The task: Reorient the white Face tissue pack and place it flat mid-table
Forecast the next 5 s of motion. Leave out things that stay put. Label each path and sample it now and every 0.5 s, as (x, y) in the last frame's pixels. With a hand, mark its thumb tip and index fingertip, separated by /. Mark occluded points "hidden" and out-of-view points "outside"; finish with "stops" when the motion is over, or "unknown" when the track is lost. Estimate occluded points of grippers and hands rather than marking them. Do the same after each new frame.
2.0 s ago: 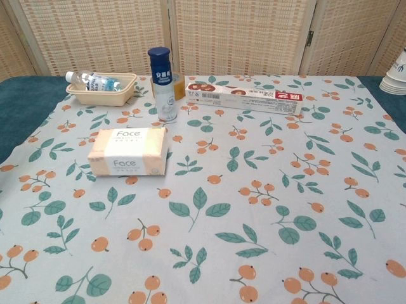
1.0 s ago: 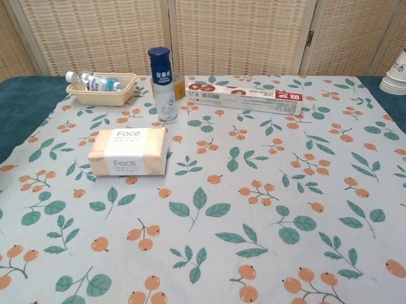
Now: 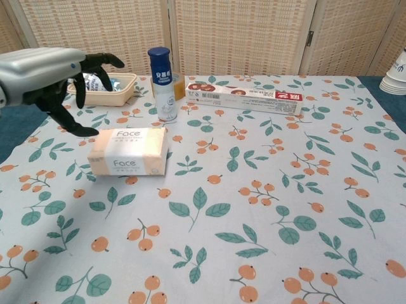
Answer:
white and peach Face tissue pack: (129, 151) (129, 151) (129, 151) (129, 151) (128, 151) (127, 148) (126, 141) (113, 108) (97, 69) (75, 70) (83, 105)
five-fingered robot hand: (97, 133)/(122, 66) (135, 129)/(164, 73) (147, 155)/(181, 100) (152, 154)/(185, 103) (150, 163)/(181, 116) (142, 163)/(169, 123) (140, 155)/(164, 121) (125, 117)/(142, 78) (103, 67)/(103, 22) (77, 65)/(56, 23) (85, 98)/(63, 64)

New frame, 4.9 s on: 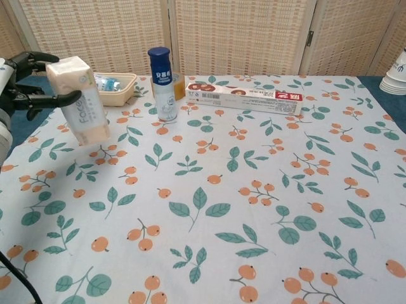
white and peach Face tissue pack: (79, 101) (103, 121) (107, 131) (110, 139) (111, 144) (110, 146) stops
five-fingered robot hand: (80, 94)/(58, 60) (103, 116)/(86, 80) (106, 127)/(91, 90) (108, 136)/(96, 98) (108, 143)/(91, 96) (105, 147)/(81, 88) (96, 145)/(75, 79) (72, 134)/(58, 56) (45, 126)/(50, 49) (47, 138)/(78, 75) (89, 125)/(124, 66)

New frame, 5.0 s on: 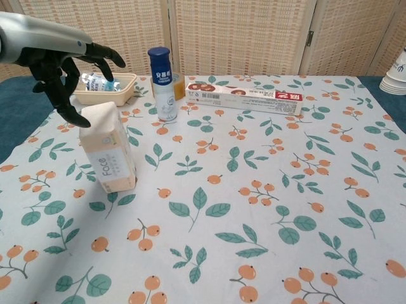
white and peach Face tissue pack: (108, 147) (108, 147) (108, 147) (108, 147) (109, 147) (110, 149) (124, 111) (130, 73) (144, 90) (159, 114) (169, 132)
five-fingered robot hand: (89, 125)/(124, 66) (95, 137)/(129, 81) (95, 139)/(128, 84) (96, 145)/(128, 92) (93, 153)/(123, 104) (97, 151)/(122, 113) (110, 114)/(126, 74) (114, 82)/(112, 42) (124, 103)/(119, 61) (137, 129)/(133, 87) (147, 146)/(145, 106)

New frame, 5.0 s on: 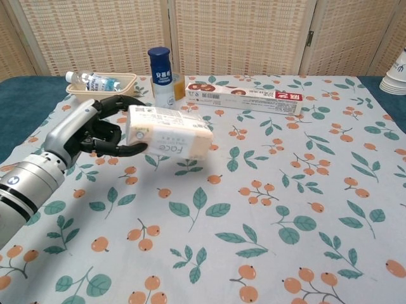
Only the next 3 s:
white and peach Face tissue pack: (169, 132) (169, 143) (167, 151) (166, 157) (160, 163) stops
five-fingered robot hand: (147, 146)/(145, 106) (148, 156)/(147, 117) (146, 165)/(147, 126) (140, 168)/(137, 103) (122, 156)/(124, 89) (79, 116)/(81, 53) outside

